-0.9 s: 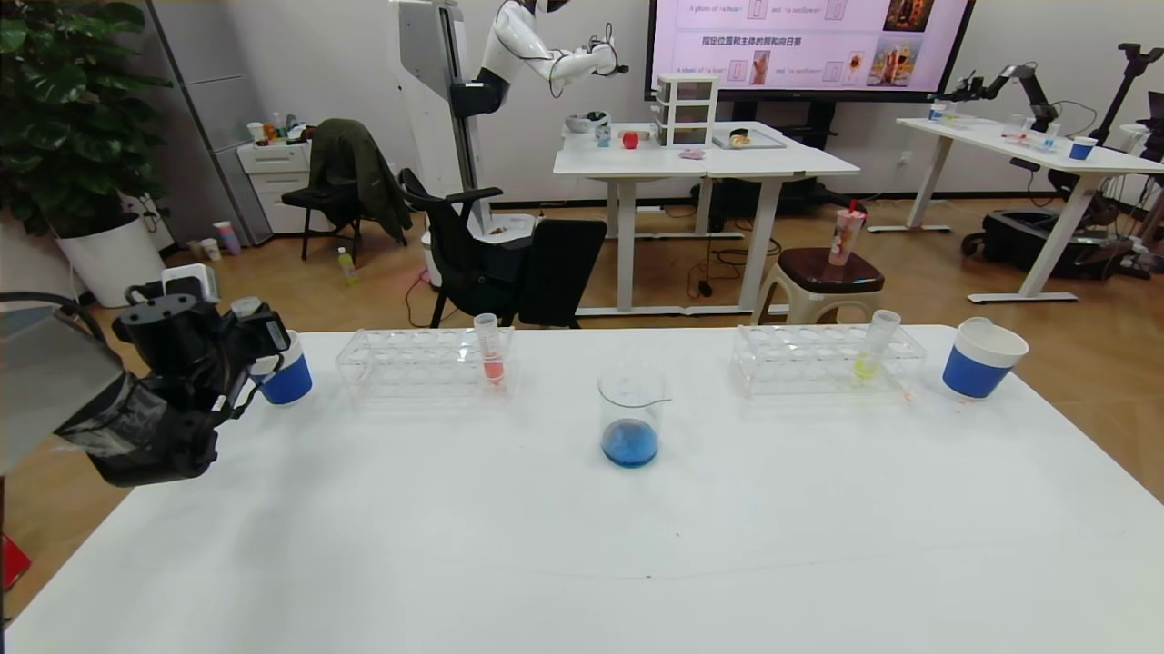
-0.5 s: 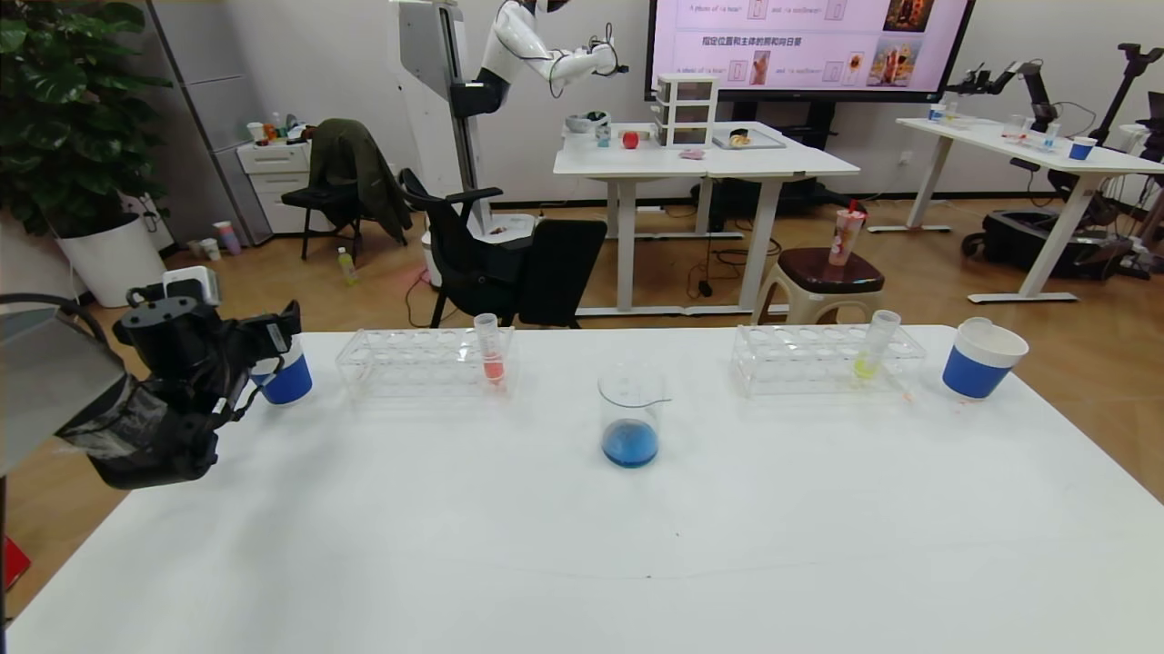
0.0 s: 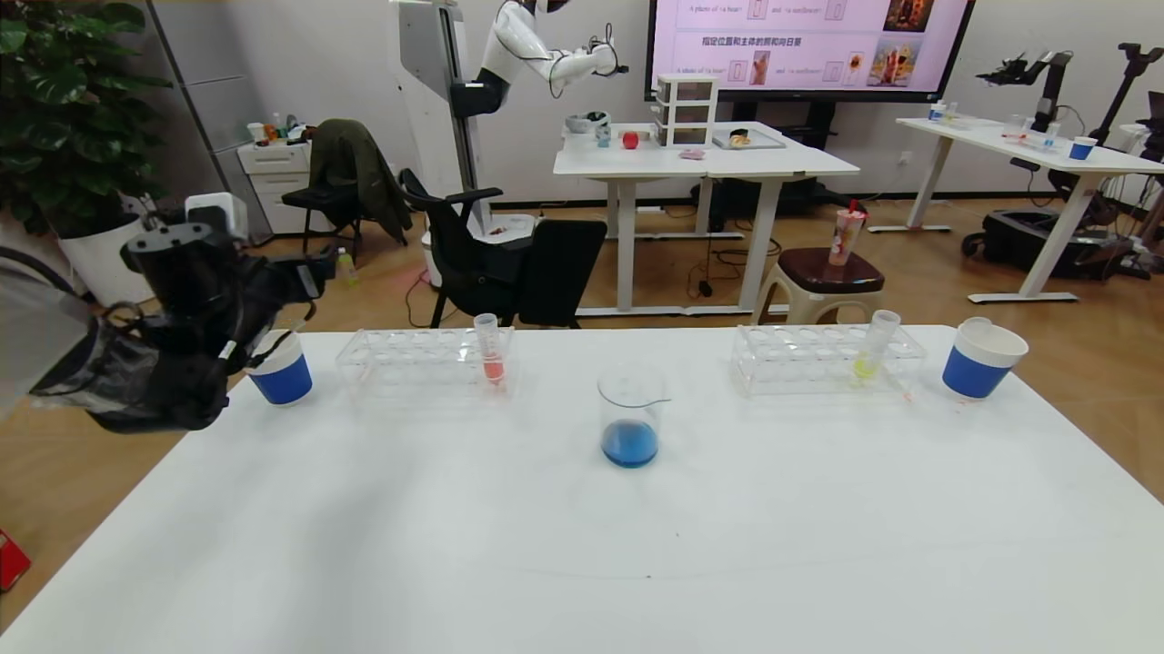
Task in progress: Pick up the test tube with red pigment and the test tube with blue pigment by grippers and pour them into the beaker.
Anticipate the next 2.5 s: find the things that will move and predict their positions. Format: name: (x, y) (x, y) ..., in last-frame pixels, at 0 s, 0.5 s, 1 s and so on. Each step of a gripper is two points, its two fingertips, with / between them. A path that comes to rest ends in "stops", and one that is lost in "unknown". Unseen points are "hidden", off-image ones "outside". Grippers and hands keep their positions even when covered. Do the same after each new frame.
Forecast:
robot's left gripper: (249, 262)/(329, 251) (277, 179)/(371, 178) (89, 124)/(239, 137) outside outside outside

